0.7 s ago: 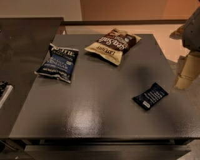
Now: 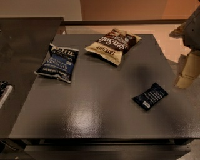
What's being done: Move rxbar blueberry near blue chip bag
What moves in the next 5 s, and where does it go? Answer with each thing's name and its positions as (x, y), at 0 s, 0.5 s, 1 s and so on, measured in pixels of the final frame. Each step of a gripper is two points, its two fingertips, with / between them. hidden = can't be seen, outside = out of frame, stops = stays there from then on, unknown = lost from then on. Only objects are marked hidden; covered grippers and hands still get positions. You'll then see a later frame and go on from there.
dark blue RXBAR snack bar: (150, 97) (150, 97) (150, 97) (150, 97) (150, 97) (150, 97) (150, 97) (150, 97) (151, 97) (151, 96) (145, 91)
robot gripper with tan fingers: (170, 35)/(179, 87) (164, 42)/(179, 93) (157, 50)/(180, 100) (151, 57)/(180, 106) (147, 63)/(178, 111) (144, 70)/(176, 116) (142, 76)/(172, 117) (142, 82)/(165, 113) (144, 91)/(155, 105) (145, 90)/(154, 103) (140, 84)/(147, 97)

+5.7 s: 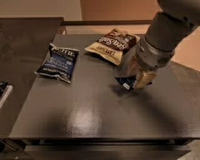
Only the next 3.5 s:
dark blue RXBAR snack bar: (133, 81) (119, 79) (105, 76) (92, 74) (83, 73) (79, 73) (78, 78) (78, 83)
robot gripper with tan fingers: (128, 74)/(135, 87) (115, 71)/(120, 84) (101, 69)/(106, 81) (89, 67)/(93, 79) (79, 66)/(84, 78) (75, 66)/(80, 77) (72, 60)/(80, 83) (70, 55)/(82, 89)

